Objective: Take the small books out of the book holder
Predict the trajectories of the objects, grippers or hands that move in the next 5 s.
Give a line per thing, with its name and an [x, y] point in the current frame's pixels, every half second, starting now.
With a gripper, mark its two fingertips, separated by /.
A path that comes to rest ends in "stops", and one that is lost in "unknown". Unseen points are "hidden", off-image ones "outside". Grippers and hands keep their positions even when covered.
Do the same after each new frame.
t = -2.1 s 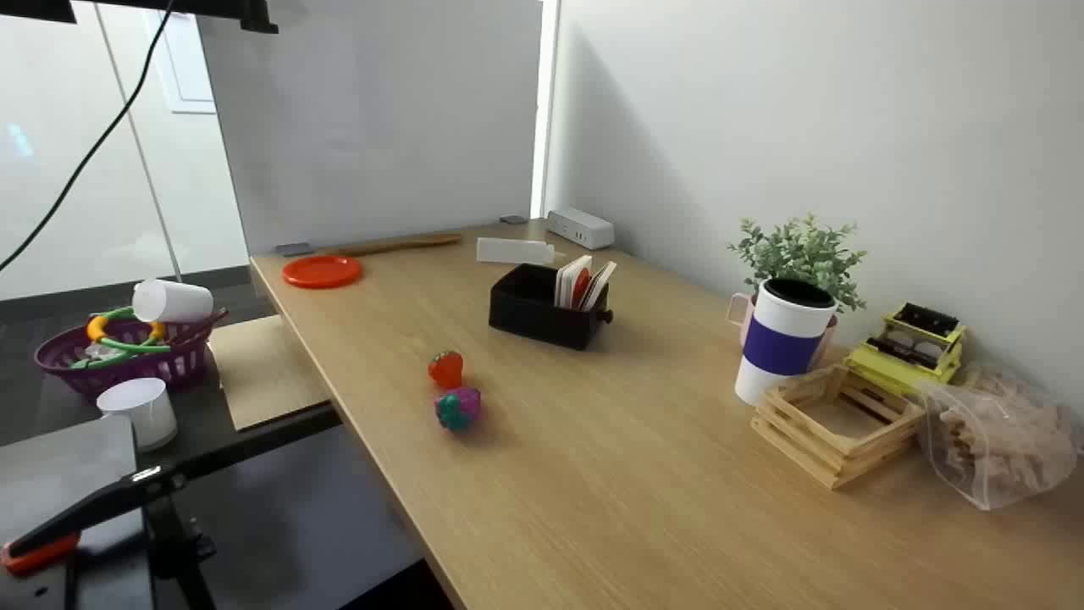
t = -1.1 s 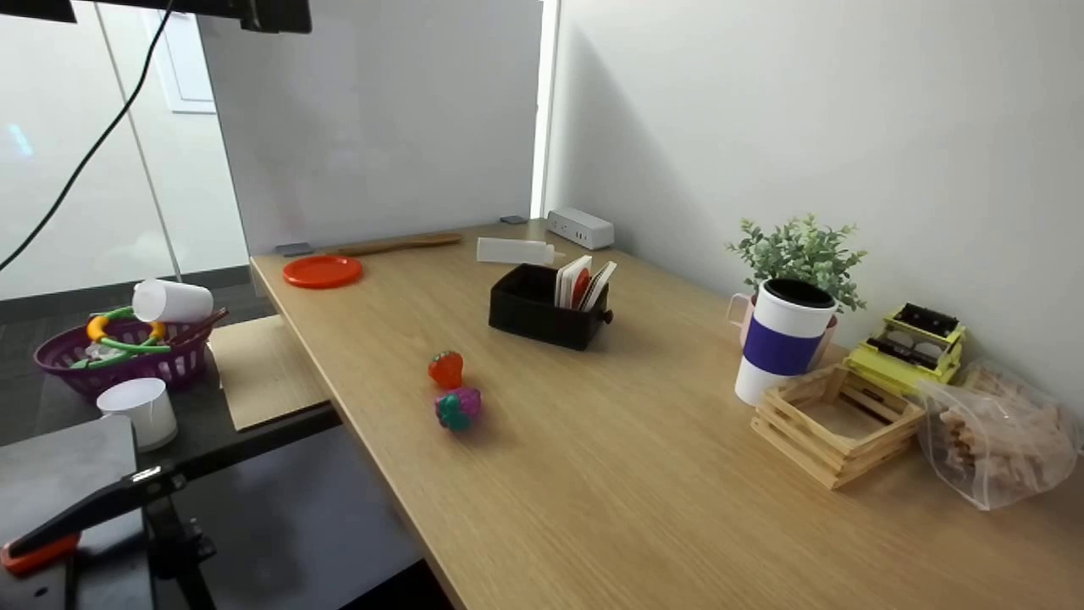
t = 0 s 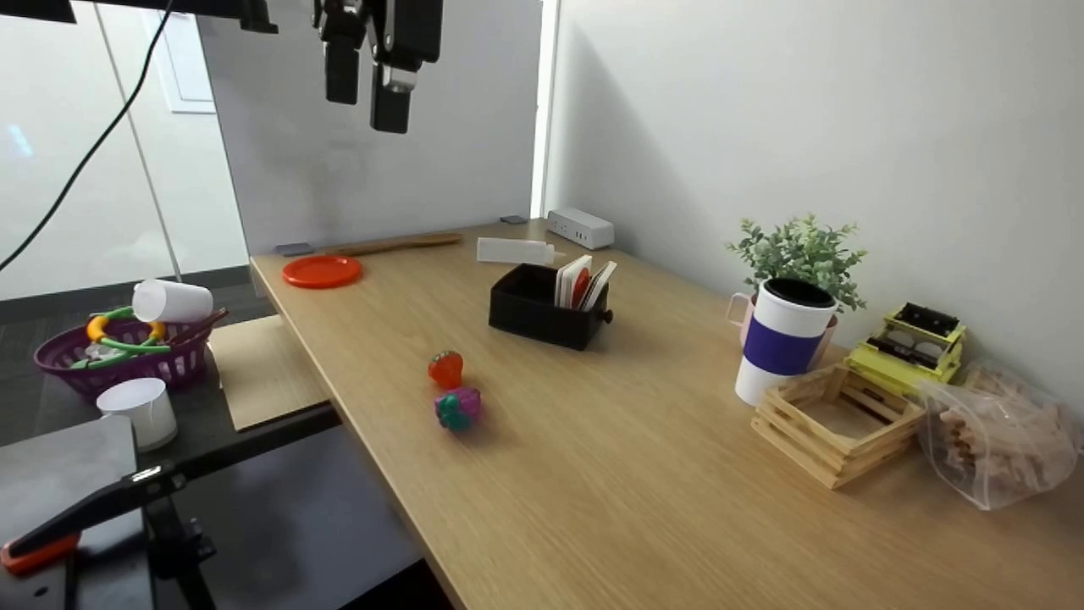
gripper: [394, 129]/[345, 103] [423, 136]/[379, 112] [491, 174]/[445, 149] [499, 219]/[455, 193] [504, 218]/[459, 192] [539, 217]/[492, 191] [535, 237]/[492, 209] [543, 236]/[499, 209] [557, 251]/[513, 224] [586, 279]/[545, 250] [587, 278]/[546, 249]

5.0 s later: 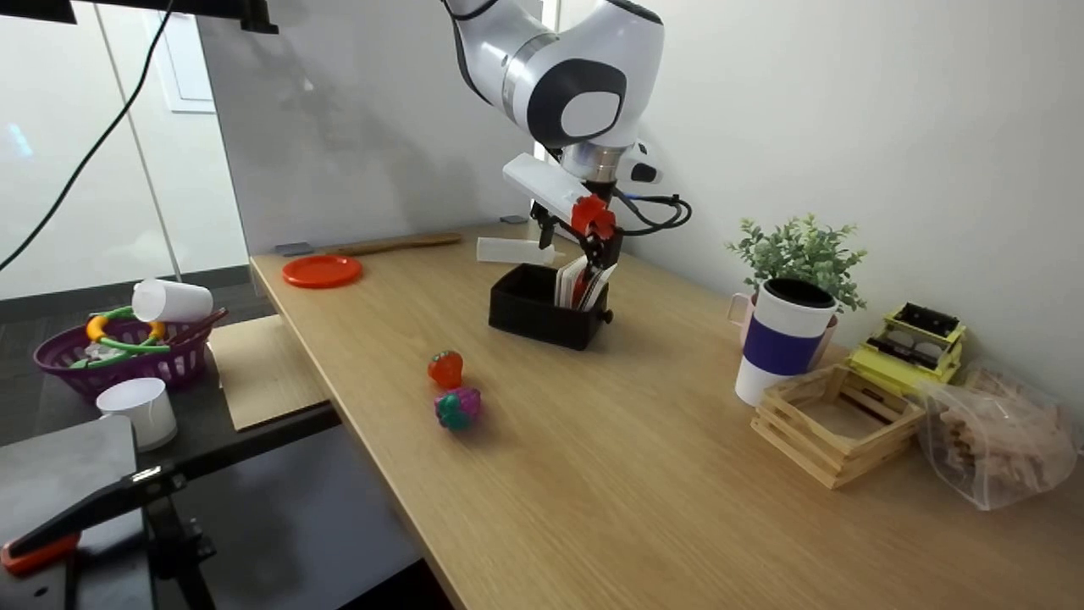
small white book with red semicircle: [571, 291] [571, 291] [570, 291] [568, 289] [568, 277] [580, 229] [605, 216] [605, 237] [571, 249] [553, 262] [567, 281]
gripper: [587, 278]/[546, 249] [585, 290]/[545, 260] [579, 303]/[544, 275] [567, 301]/[553, 290] [567, 276]/[561, 272] [569, 230]/[562, 226] [601, 215]/[595, 212] [602, 239]/[597, 235] [542, 248]/[539, 242] [534, 262]/[532, 256] [544, 276]/[542, 271]

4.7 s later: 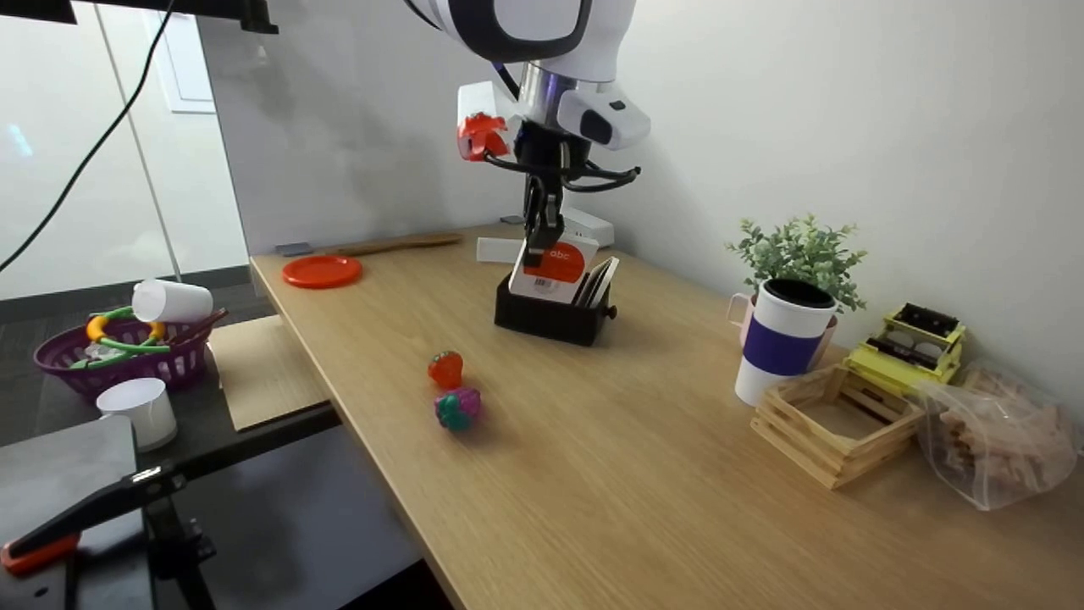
small white book with red semicircle: [552, 268] [574, 288] [594, 310] [618, 328] [628, 332] [634, 339] stops
gripper: [532, 264]/[531, 258] [553, 286]/[551, 281] [575, 305]/[573, 300] [599, 333]/[597, 327] [609, 333]/[607, 328] [618, 341]/[616, 336] [623, 346]/[614, 327] [632, 328]/[616, 299] [623, 267]/[604, 242] [579, 245]/[552, 212] [541, 269]/[504, 230]

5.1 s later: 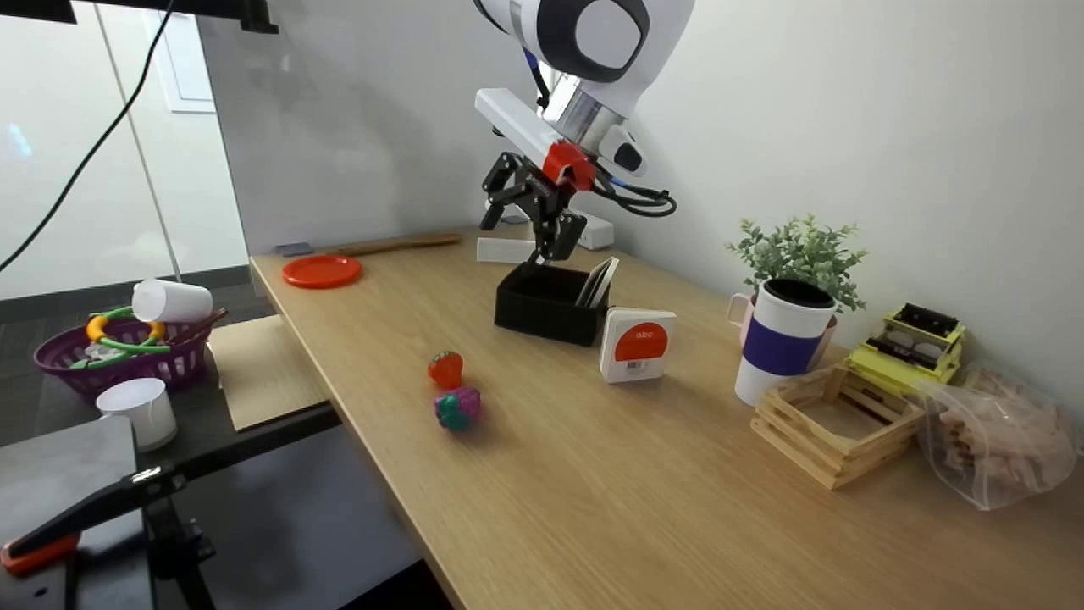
gripper: [528, 274]/[489, 232] [538, 277]/[496, 238] [572, 278]/[516, 247] [581, 272]/[522, 245] [602, 272]/[544, 250] [631, 290]/[575, 273] [633, 291]/[581, 276] [636, 284]/[585, 270] [627, 291]/[578, 276] [614, 293]/[587, 285] [604, 285]/[597, 283]

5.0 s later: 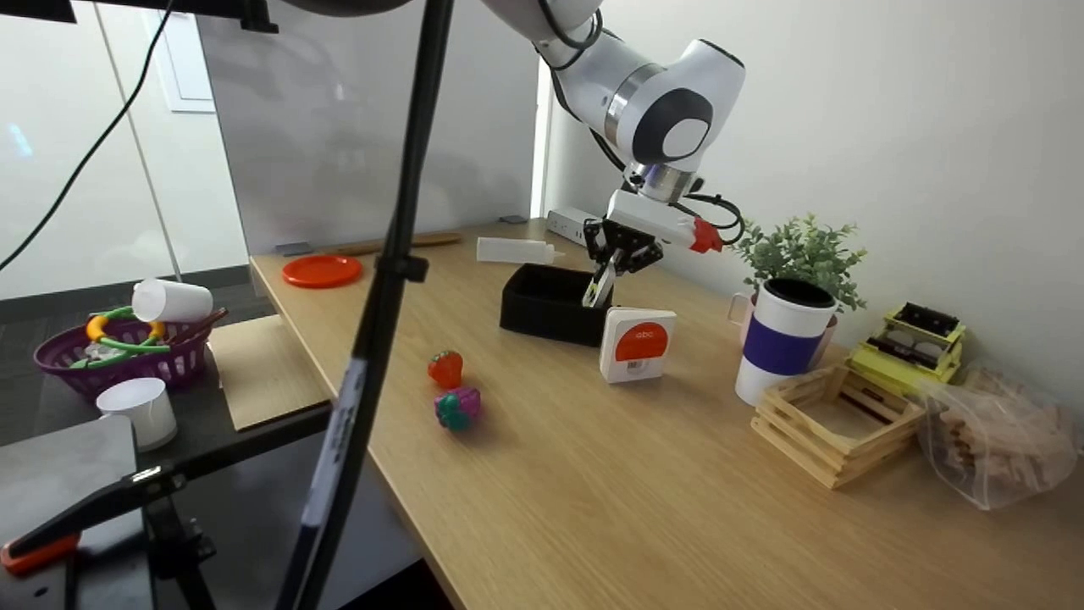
small white book with yellow semicircle: [600, 286] [593, 263] [595, 260] [618, 254] [648, 258] [653, 275] [650, 281] [664, 249] [737, 229] [741, 238] [665, 279]
gripper: [604, 285]/[597, 283] [598, 262]/[590, 259] [605, 259]/[597, 255] [624, 251]/[616, 248] [665, 247]/[658, 243] [662, 272]/[657, 267] [660, 275]/[655, 271] [666, 240]/[660, 237] [738, 218]/[730, 216] [750, 228]/[743, 226] [666, 274]/[661, 271]

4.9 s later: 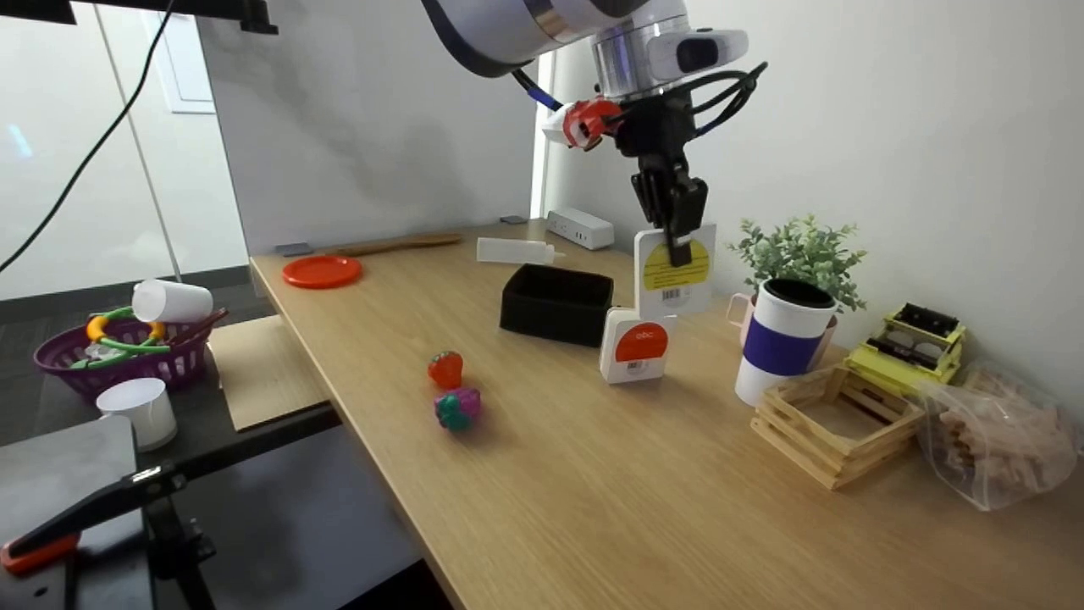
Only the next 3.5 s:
small white book with yellow semicircle: [674, 271] [639, 301] [638, 312] [642, 323] [648, 327] [657, 332] [678, 348] [689, 354]
gripper: [682, 262]/[676, 259] [647, 297]/[643, 293] [643, 287]/[637, 283] [657, 324]/[651, 319] [663, 323]/[656, 318] [666, 324]/[659, 319] [697, 348]/[690, 343] [703, 353]/[680, 335]

